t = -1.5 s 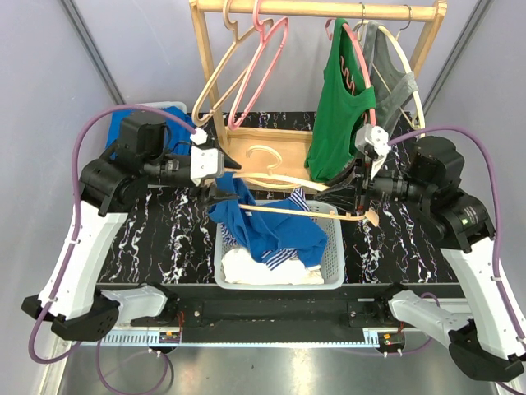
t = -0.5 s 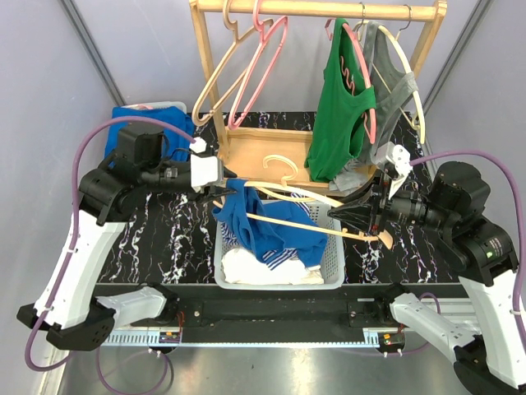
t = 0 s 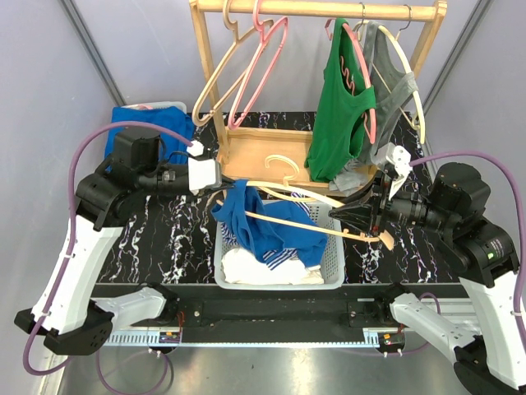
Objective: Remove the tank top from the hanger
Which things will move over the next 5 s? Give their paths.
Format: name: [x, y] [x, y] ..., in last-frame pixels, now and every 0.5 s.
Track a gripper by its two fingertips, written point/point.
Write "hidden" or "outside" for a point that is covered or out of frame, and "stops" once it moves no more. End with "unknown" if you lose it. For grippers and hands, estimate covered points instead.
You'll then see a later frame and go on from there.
blue tank top: [266, 227] [275, 224] [285, 222] [286, 232] [287, 237] [286, 238] stops
wide cream hanger: [298, 202] [325, 187] [352, 172] [345, 147] [331, 117] [320, 86] [308, 69] [301, 66] [295, 64] [291, 64] [290, 64]
thin beige hanger: [231, 67] [231, 67] [231, 67] [231, 67] [231, 67] [231, 67] [233, 67] [240, 67] stops
plain pink hanger: [259, 67] [259, 67] [259, 67] [259, 67] [259, 67] [259, 67] [258, 67] [262, 67] [271, 66] [267, 67] [261, 67]
robot's left gripper: [235, 185]/[235, 185] [225, 181]/[225, 181] [267, 167]/[267, 167] [261, 211]/[261, 211] [241, 232]/[241, 245] [244, 201]/[250, 234] [232, 175]/[245, 214] [229, 176]/[242, 215] [227, 174]/[240, 213] [228, 173]/[241, 212] [231, 165]/[244, 204]
robot's right gripper: [330, 208]/[331, 205] [352, 218]/[354, 214] [383, 190]/[387, 188] [367, 162]/[371, 161] [344, 129]/[348, 129] [336, 94]/[340, 93] [324, 73]/[328, 73] [308, 65]/[312, 64] [299, 70]/[303, 69] [292, 74]/[296, 73] [307, 83]/[329, 79]

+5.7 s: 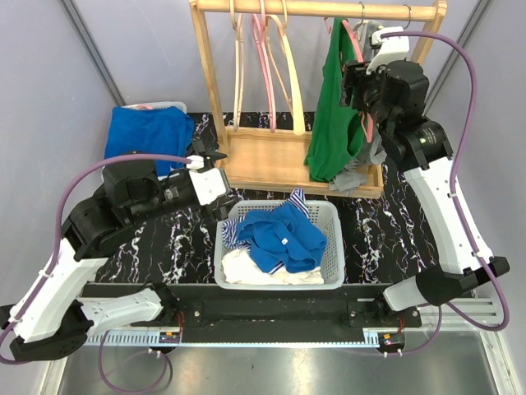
wide cream hanger: [287, 66] [286, 66] [283, 66] stops
green tank top: [337, 109] [335, 109] [333, 109] [334, 107] [337, 107] [345, 116] [351, 136] [323, 168] [304, 206] [290, 215] [290, 219]
pink hanger with wavy bar: [353, 74] [352, 74] [352, 74] [354, 70] [357, 71] [371, 89] [387, 102] [340, 126] [303, 180] [283, 189] [276, 191]
robot's left gripper: [227, 157]/[241, 198] [223, 156]/[239, 197] [223, 159]/[238, 200] [223, 160]/[238, 200] [221, 161]/[236, 201] [222, 162]/[237, 202] [222, 161]/[236, 202] [222, 162]/[236, 203] [217, 153]/[232, 196] [226, 156]/[236, 202] [245, 159]/[251, 202]
robot's right gripper: [344, 82]/[370, 79] [344, 85]/[372, 82] [349, 95]/[364, 94] [353, 94]/[356, 94] [359, 83]/[362, 83] [373, 127]/[376, 126] [414, 151]/[417, 148] [361, 166]/[363, 163] [341, 212]/[342, 209] [315, 206]/[316, 204] [313, 209]/[313, 206]

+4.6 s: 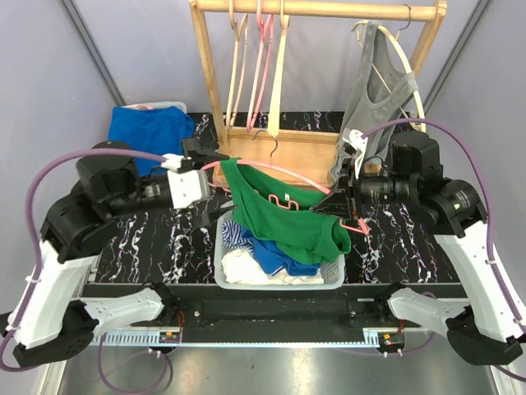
pink hanger with wavy bar: [280, 189] [275, 192] [275, 193] [267, 199] [255, 195] [253, 178] [251, 178] [251, 182] [250, 184] stops
robot's left gripper: [230, 158]/[239, 204] [245, 159]/[252, 202] [248, 168]/[251, 186] [244, 179]/[244, 180] [236, 179]/[236, 180] [225, 160]/[225, 160] [222, 163]/[222, 163] [224, 166]/[224, 167] stops
robot's right gripper: [314, 207]/[315, 205] [313, 209]/[313, 206] [314, 209]/[315, 206] [309, 206]/[310, 203] [307, 190]/[319, 167] [313, 171]/[331, 158] [299, 162]/[315, 154] [294, 158]/[307, 153] [303, 161]/[303, 161] [316, 169]/[316, 169] [315, 195]/[329, 186]

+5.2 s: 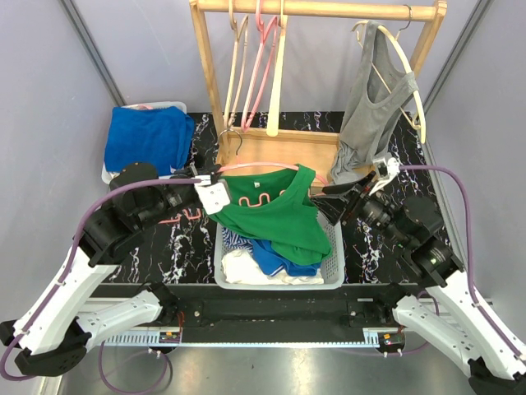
green tank top: [278, 215] [278, 214] [278, 212] [278, 211] [278, 211] [274, 217] [274, 226] [279, 233] stops
pink hanger with wavy bar: [247, 186] [247, 184] [245, 184] [243, 185] [241, 184] [243, 180] [253, 191] [257, 211] stops
robot's left gripper: [221, 168]/[221, 169] [221, 168]/[221, 168] [220, 167]/[220, 168] [217, 168]/[218, 168] [208, 170]/[208, 171] [208, 159]/[208, 160] [226, 175]/[226, 175] [247, 187]/[247, 188] [249, 187]/[249, 188] [249, 183]/[249, 183] [246, 189]/[246, 189]
robot's right gripper: [310, 196]/[322, 188] [303, 186]/[313, 179] [297, 176]/[299, 175] [325, 178]/[325, 178] [345, 182]/[345, 182] [324, 206]/[324, 206] [338, 218]/[348, 202] [318, 210]/[327, 190] [307, 219]/[312, 200] [304, 221]/[308, 207] [306, 218]/[311, 201]

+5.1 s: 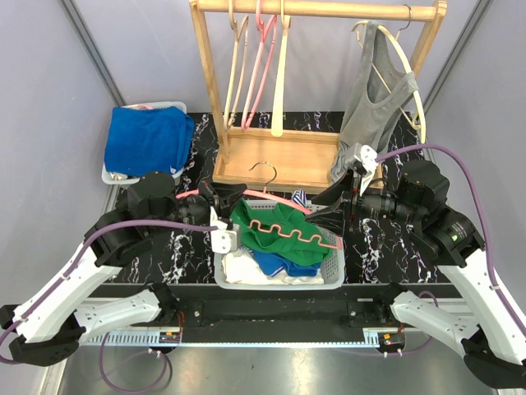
pink hanger with wavy bar: [258, 215] [263, 215] [272, 215] [284, 214] [284, 214] [284, 216] [284, 218] [286, 224] [294, 225] [299, 224] [304, 218]
robot's left gripper: [246, 190]/[246, 190] [249, 186]/[249, 186] [249, 177]/[250, 192] [236, 175]/[239, 194] [238, 179]/[241, 193] [241, 183]/[243, 191] [240, 185]/[240, 185] [237, 193]/[237, 193] [218, 173]/[224, 187] [220, 175]/[229, 198] [234, 205]/[241, 225]
robot's right gripper: [306, 217]/[311, 200] [300, 216]/[303, 206] [304, 212]/[304, 212] [321, 213]/[321, 213] [319, 213]/[319, 213] [319, 216]/[319, 216] [320, 216]/[320, 216] [321, 218]/[321, 218] [329, 221]/[329, 221] [336, 222]/[336, 222] [336, 216]/[336, 216]

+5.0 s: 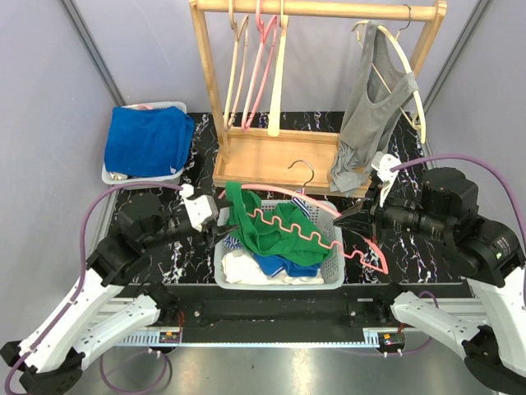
wide cream hanger: [279, 66] [279, 66] [281, 66] [279, 66] [280, 66] [280, 64] [281, 62] [276, 65] [294, 62] [293, 63] [288, 64]
green tank top: [275, 228] [277, 232] [277, 234] [278, 235] [280, 238] [279, 241] stops
pink hanger with wavy bar: [303, 218] [315, 235] [329, 243] [344, 233] [370, 180] [351, 138] [335, 97] [314, 79] [321, 73] [314, 64] [318, 65]
plain pink hanger: [260, 67] [260, 67] [260, 67] [260, 67] [260, 67] [260, 66] [260, 64] [259, 65] [273, 66] [268, 65] [267, 65]
robot's left gripper: [234, 205]/[241, 225] [244, 210]/[244, 210] [225, 200]/[227, 204] [234, 218]/[239, 228] [240, 238]/[243, 253] [242, 190]/[252, 225] [220, 173]/[235, 214] [205, 168]/[222, 206] [208, 170]/[224, 208] stops
robot's right gripper: [336, 216]/[336, 216] [347, 232]/[347, 232] [359, 241]/[359, 241] [382, 237]/[382, 237] [384, 180]/[384, 180] [346, 109]/[346, 109] [343, 80]/[343, 80] [327, 82]/[327, 82] [334, 72]/[334, 72] [328, 58]/[328, 58] [334, 57]/[334, 57]

